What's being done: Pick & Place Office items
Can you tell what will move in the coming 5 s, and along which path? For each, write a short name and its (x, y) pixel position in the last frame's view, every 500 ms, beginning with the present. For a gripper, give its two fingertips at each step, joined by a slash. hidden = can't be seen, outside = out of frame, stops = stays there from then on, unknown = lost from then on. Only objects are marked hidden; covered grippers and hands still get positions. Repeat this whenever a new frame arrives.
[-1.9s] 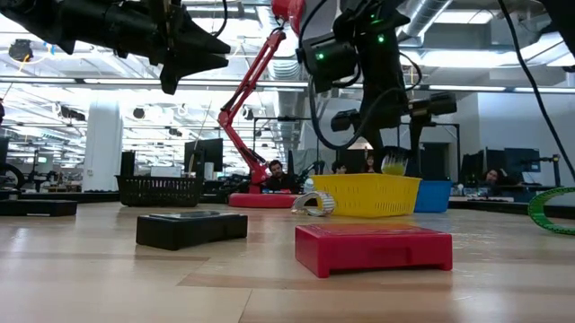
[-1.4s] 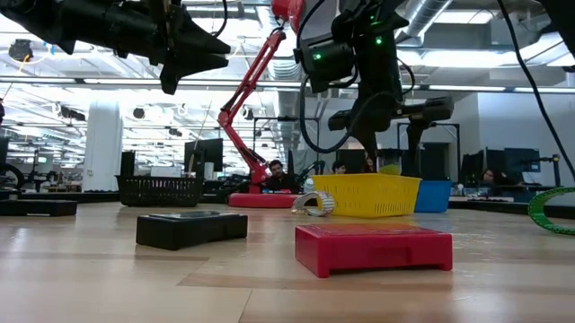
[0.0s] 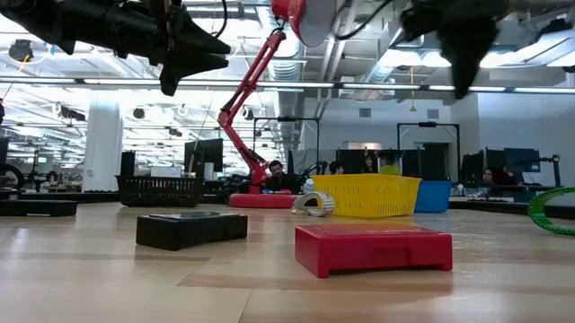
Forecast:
green plastic loop: (561, 211) (561, 211) (561, 211) (560, 211) (559, 212) (558, 211) (548, 199) (505, 149) (462, 120) (431, 114) (419, 138)
robot's right gripper: (463, 97)/(460, 100) (550, 126)/(556, 131) outside outside outside outside/(573, 224) (564, 191)/(560, 187) (502, 134)/(500, 129) (451, 124)/(451, 119) (435, 108)/(437, 105) (415, 142)/(418, 140)

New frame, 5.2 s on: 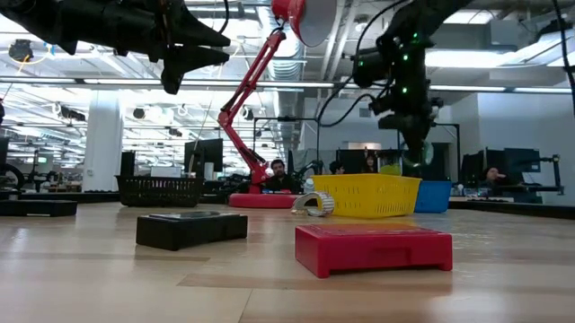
green plastic loop: (417, 153) (413, 176) (413, 187) (413, 188) hidden hidden hidden hidden hidden hidden hidden
robot's left gripper: (230, 56)/(230, 44) (230, 56)/(230, 43) (230, 56)/(230, 44) (230, 56)/(230, 43) (230, 56)/(230, 43) (230, 56)/(230, 43) (230, 56)/(230, 44) (230, 55)/(230, 42) (227, 43)/(225, 29) (226, 37)/(224, 22) outside
robot's right gripper: (414, 154)/(417, 152) (410, 181)/(413, 179) (417, 191)/(419, 189) (418, 192)/(420, 190) (413, 192)/(419, 186) (410, 135)/(419, 131) (429, 108)/(429, 115) (467, 97)/(444, 115) (477, 98)/(449, 114) (475, 118)/(447, 132) (471, 124)/(444, 137)

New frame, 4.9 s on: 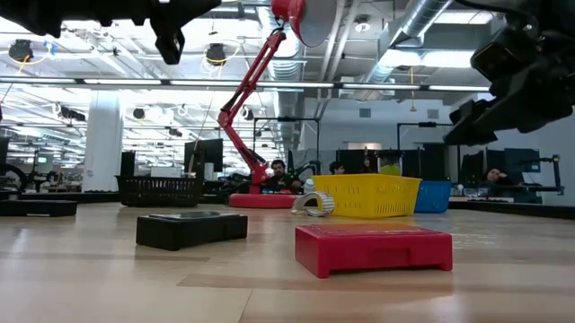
green plastic loop: hidden hidden hidden hidden hidden hidden hidden hidden hidden (413, 120) (404, 89)
robot's left gripper: outside (222, 1)/outside (225, 9)/outside (225, 8)/outside (229, 18)/(228, 3) (231, 24)/(230, 10) (231, 24)/(230, 10) (231, 24)/(230, 10) (231, 25)/(230, 10) (231, 25)/(230, 10) (236, 32)/(236, 18)
robot's right gripper: (472, 127)/(445, 140) (471, 125)/(444, 138) (471, 125)/(444, 138) (458, 98)/(432, 114) (408, 124)/(417, 119) (413, 160)/(420, 160) (403, 192)/(407, 190) (406, 198)/(407, 197) (410, 175)/(410, 175) (396, 109)/(396, 109) (382, 86)/(382, 86)

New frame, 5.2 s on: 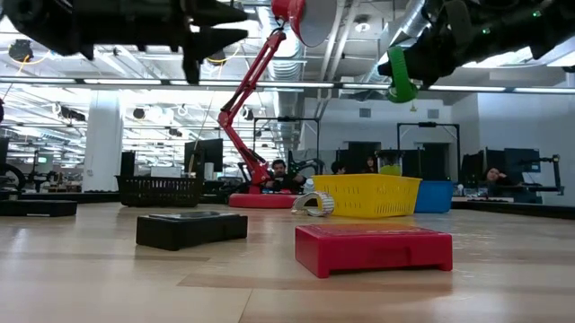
green plastic loop: (401, 76) (389, 72) (363, 71) (330, 74) (332, 78) (325, 93) (241, 100) (210, 133) (179, 165) (172, 186) hidden
robot's left gripper: (251, 33)/(251, 18) (331, 39)/(333, 27) (340, 53)/(344, 35) (340, 57)/(343, 40) (341, 52)/(342, 50) (337, 71)/(337, 70) (251, 85)/(251, 85) (176, 127)/(176, 128) (171, 157)/(171, 157) (180, 173)/(181, 174) (194, 170)/(205, 174)
robot's right gripper: (378, 70)/(378, 70) (370, 64)/(369, 65) (345, 48)/(345, 49) (308, 59)/(308, 60) (310, 68)/(310, 68) (314, 83)/(314, 88) (319, 104)/(320, 110) (318, 101)/(319, 107) stops

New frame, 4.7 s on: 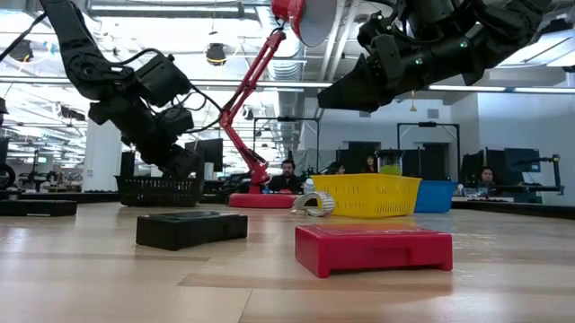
robot's left gripper: (179, 170)/(184, 173) (197, 165)/(209, 169) (204, 137)/(215, 137) (193, 121)/(202, 120) (195, 166)/(195, 165) (189, 186)/(189, 186) (199, 161)/(199, 161) (219, 79)/(219, 79) (227, 22)/(226, 20) (251, 27)/(250, 17) (252, 27)/(252, 18)
robot's right gripper: (317, 98)/(318, 104) (317, 98)/(318, 104) (317, 100)/(318, 105) (317, 100)/(318, 106) (316, 97)/(318, 103) (316, 97)/(317, 103) (317, 99)/(318, 104) (317, 99)/(318, 105) (316, 98)/(318, 104) (319, 91)/(316, 97) outside

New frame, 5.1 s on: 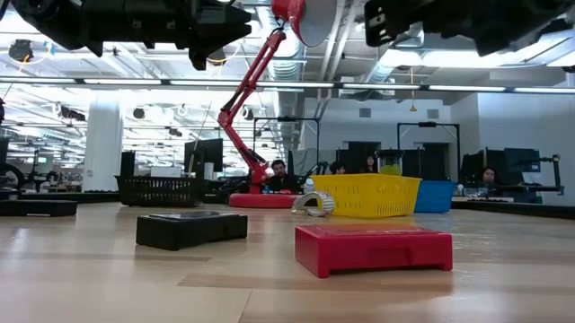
robot's right gripper: outside outside/(384, 22) outside/(530, 46) outside outside outside outside outside outside outside outside

